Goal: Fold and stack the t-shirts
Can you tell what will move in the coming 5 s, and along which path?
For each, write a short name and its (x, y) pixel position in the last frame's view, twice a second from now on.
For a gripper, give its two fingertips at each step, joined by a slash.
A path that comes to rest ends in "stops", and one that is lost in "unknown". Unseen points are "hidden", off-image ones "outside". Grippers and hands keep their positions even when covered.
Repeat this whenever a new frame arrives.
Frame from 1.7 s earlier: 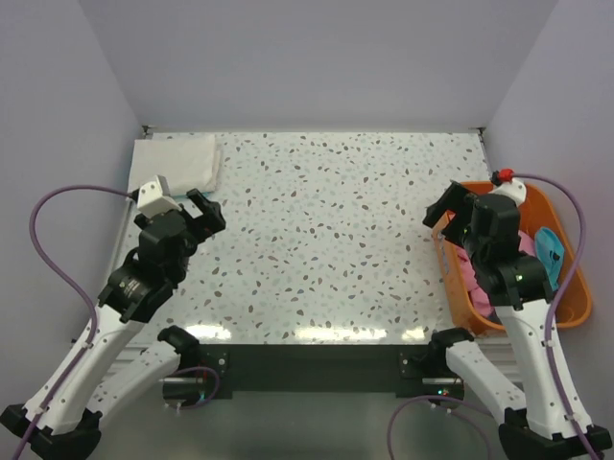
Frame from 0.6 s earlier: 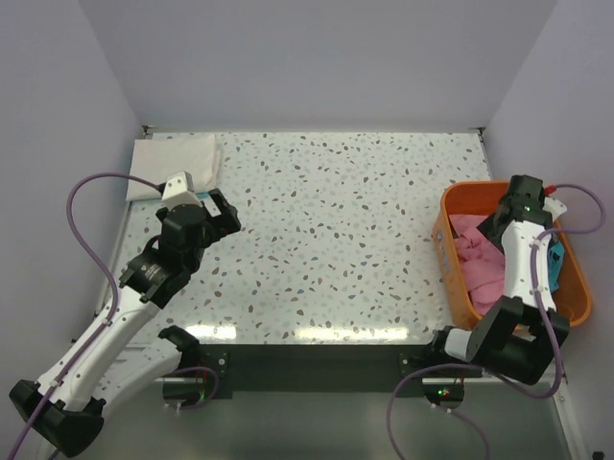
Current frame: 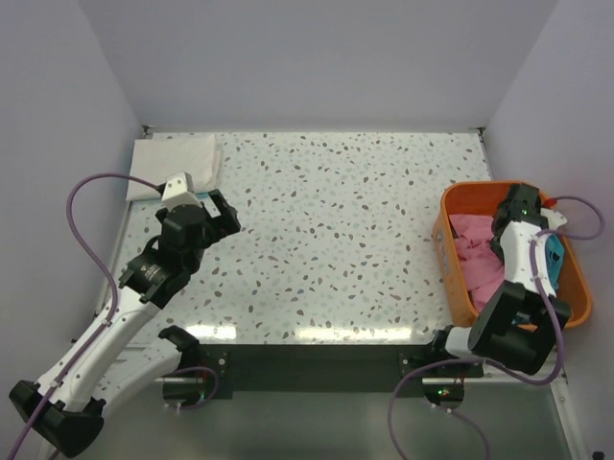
pink t-shirt: (485, 261) (459, 205) (406, 166) (234, 199) (279, 223) (303, 247) stops
robot's left gripper: (199, 221)/(233, 209) (196, 220)/(230, 208) (197, 224)/(231, 211) (182, 238)/(214, 221) (180, 241)/(212, 223) (220, 265)/(251, 255) (218, 249)/(248, 238) (237, 242)/(255, 237) (234, 244)/(250, 240) (241, 245)/(248, 243) (245, 231)/(245, 231)
robot's right gripper: (508, 262)/(508, 263) (538, 193)/(538, 193) (384, 68)/(384, 68) (239, 103)/(239, 103) (356, 196)/(371, 194) (368, 240)/(403, 239) (370, 266)/(404, 266) (365, 268)/(398, 269) (368, 271)/(401, 274) (371, 272)/(405, 275) (373, 279)/(406, 282)

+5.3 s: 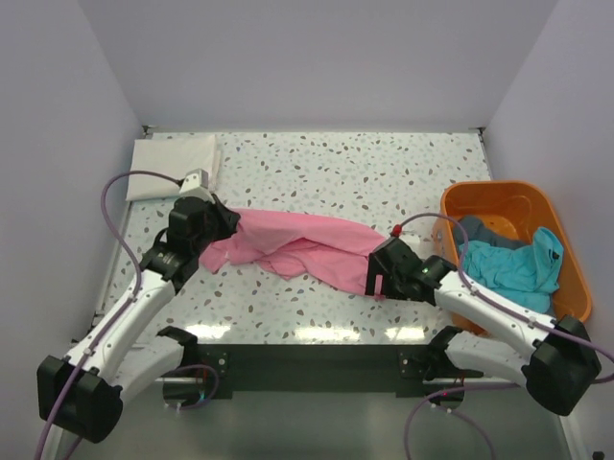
pink t-shirt: (297, 246) (293, 244) (287, 243) (286, 243) (286, 243) (286, 244) (278, 225) (303, 182) (278, 216) (278, 115) (261, 133)
robot's left gripper: (237, 215)/(237, 215) (230, 217)/(230, 217) (208, 214)/(208, 214) (202, 215)/(202, 215) (202, 215)/(202, 215) (202, 215)/(202, 215) (186, 159)/(186, 159) (85, 77)/(85, 77) (153, 45)/(153, 45) (176, 30)/(176, 30) (64, 50)/(64, 50)
robot's right gripper: (370, 289)/(402, 293) (359, 279)/(389, 284) (379, 278)/(408, 284) (377, 285)/(395, 288) (370, 285)/(382, 287) (382, 290)/(382, 290) (415, 213)/(415, 213) (513, 125)/(513, 125) (428, 95)/(428, 95) (406, 55)/(406, 55) (480, 92)/(480, 92)

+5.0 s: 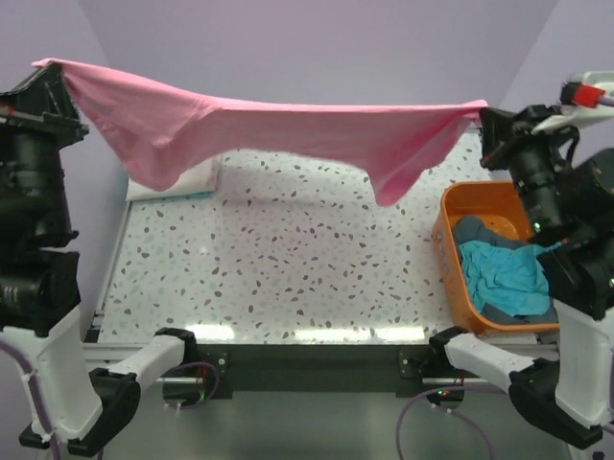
pink t-shirt: (259, 135) (269, 239) (285, 263) (288, 263) (290, 262) (296, 257) (313, 243) (315, 227) stops
robot's left gripper: (49, 59)/(49, 59) (16, 74)/(16, 74) (196, 137)/(204, 135) (192, 121)/(224, 112) (227, 197)/(257, 192) (224, 207)/(253, 201) (244, 174)/(270, 170) (252, 138)/(276, 134) (263, 107)/(290, 105) (231, 181)/(263, 179) (223, 225)/(252, 220)
robot's right gripper: (489, 105)/(489, 105) (498, 141)/(498, 141) (381, 166)/(382, 166) (369, 159)/(400, 154) (349, 216)/(378, 214) (353, 203)/(381, 203) (378, 191)/(406, 196) (378, 181)/(405, 186) (377, 182)/(406, 186) (366, 233)/(398, 233) (374, 252)/(406, 254)

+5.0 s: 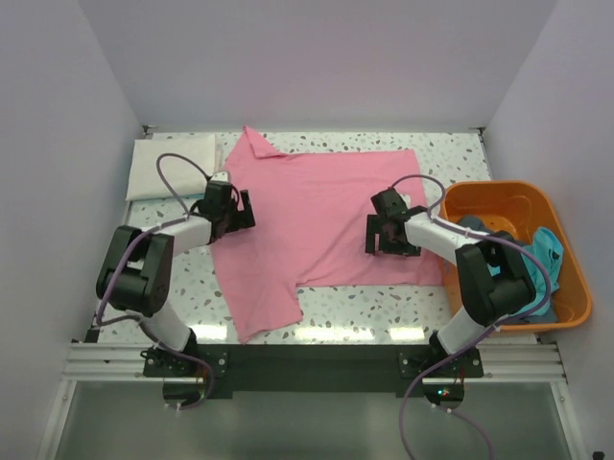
robot's left gripper: (223, 225)/(251, 219) (224, 209)/(252, 202) (226, 237)/(258, 229) (225, 318)/(256, 309) (236, 319)/(237, 319) (209, 284)/(209, 283) (202, 284)/(202, 284) (208, 287)/(208, 287) (212, 286)/(212, 286) (218, 288)/(218, 288) (219, 285)/(219, 285)
robot's right gripper: (374, 252)/(406, 254) (373, 252)/(404, 254) (374, 237)/(407, 241) (377, 246)/(410, 251) (382, 249)/(415, 256) (393, 262)/(425, 272) (395, 280)/(426, 292) (404, 290)/(422, 298) (411, 290)/(411, 290) (430, 278)/(430, 278) (437, 281)/(437, 281)

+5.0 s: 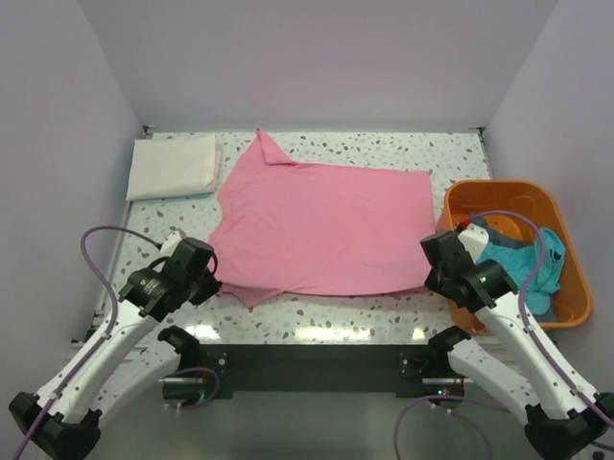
pink t-shirt: (318, 227) (321, 223) (322, 214) (323, 211) (323, 212) (323, 212) (321, 214) (309, 225) stops
robot's left gripper: (219, 286)/(219, 286) (231, 246)/(231, 246) (236, 208)/(237, 208) (242, 196)/(246, 194) (231, 186)/(261, 175) (232, 231)/(261, 221) (226, 246)/(253, 233) (201, 282)/(230, 265) (219, 263)/(247, 247) (243, 248)/(261, 240) (240, 248)/(256, 241)
robot's right gripper: (438, 280)/(438, 280) (437, 272)/(437, 272) (434, 243)/(434, 243) (433, 231)/(433, 231) (417, 218)/(445, 224) (371, 235)/(403, 240) (361, 250)/(391, 254) (352, 270)/(382, 273) (364, 259)/(396, 265) (372, 262)/(405, 269) (375, 265)/(408, 272)

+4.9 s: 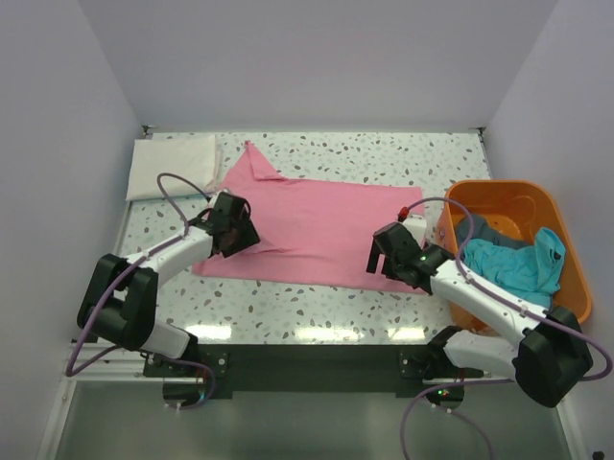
robot's left gripper: (240, 248)/(257, 240) (242, 249)/(251, 245) (248, 247)/(248, 247) (257, 226)/(257, 226) (279, 209)/(280, 208) (270, 208)/(300, 208) (245, 225)/(276, 222) (248, 227)/(277, 223) (267, 203)/(295, 198) (237, 210)/(267, 204) (224, 247)/(252, 237)
robot's right gripper: (375, 265)/(408, 271) (375, 267)/(408, 273) (377, 267)/(410, 273) (379, 267)/(412, 273) (380, 265)/(413, 270) (380, 267)/(413, 272) (380, 268)/(413, 272) (380, 267)/(413, 272) (380, 267)/(414, 272) (376, 269)/(410, 272) (361, 266)/(392, 268)

